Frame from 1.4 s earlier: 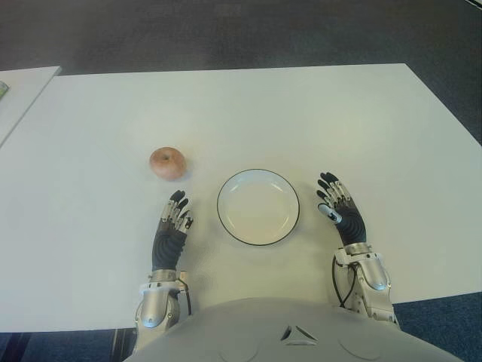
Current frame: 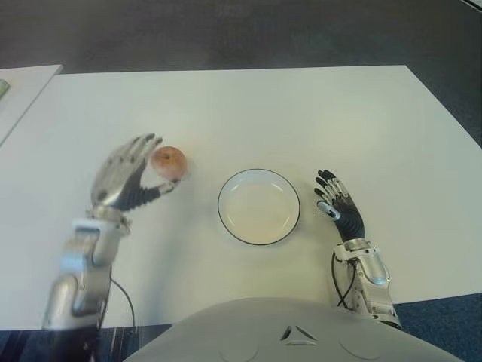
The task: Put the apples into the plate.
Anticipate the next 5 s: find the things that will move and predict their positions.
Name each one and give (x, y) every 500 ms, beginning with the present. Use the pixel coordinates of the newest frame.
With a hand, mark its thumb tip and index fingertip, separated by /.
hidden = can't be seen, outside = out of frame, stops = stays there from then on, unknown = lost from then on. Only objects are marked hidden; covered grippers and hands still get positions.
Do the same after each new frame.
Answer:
left robot hand: (179, 181)/(162, 140) (180, 171)/(168, 132) (181, 162)/(173, 125) (182, 152)/(179, 118) (181, 163)/(178, 128) (180, 174)/(177, 139) (180, 179)/(176, 143) (179, 179)/(175, 144) (180, 179)/(174, 146) (182, 179)/(173, 149) (186, 179)/(175, 150)
right robot hand: (317, 203)/(319, 172) (318, 202)/(320, 170) (320, 200)/(321, 169) (321, 199)/(322, 167) (322, 202)/(325, 170) (323, 204)/(328, 172) stops

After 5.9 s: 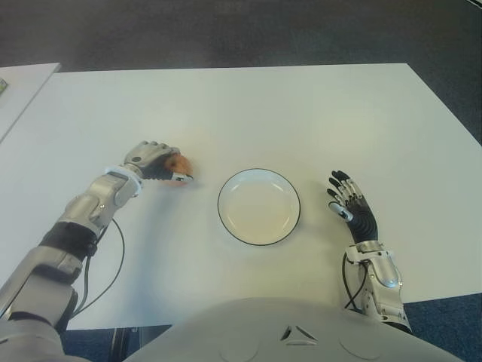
red apple: (175, 168) (191, 155) (208, 142) (247, 155) (271, 174) (272, 188) (261, 197) (259, 202) (258, 203) (256, 205) (255, 207)
left robot hand: (193, 179)/(179, 153) (209, 170)/(197, 138) (225, 160)/(215, 122) (261, 178)/(255, 134) (283, 200)/(280, 154) (284, 212)/(282, 169) (274, 217)/(270, 179) (272, 223)/(268, 184) (271, 225)/(268, 185) (269, 227)/(267, 187) (267, 229)/(266, 189)

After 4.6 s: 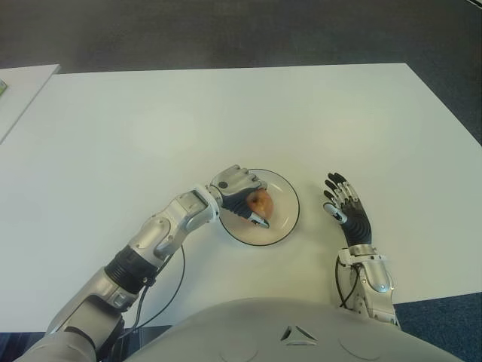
left robot hand: (269, 227)/(267, 187) (267, 230)/(266, 189) (271, 226)/(274, 183) (272, 225)/(277, 180) (273, 224)/(279, 179) (247, 177)/(237, 144) (195, 175)/(185, 158) (186, 190)/(178, 175) (188, 203)/(181, 189) (196, 203)/(189, 188) (196, 201)/(191, 186)

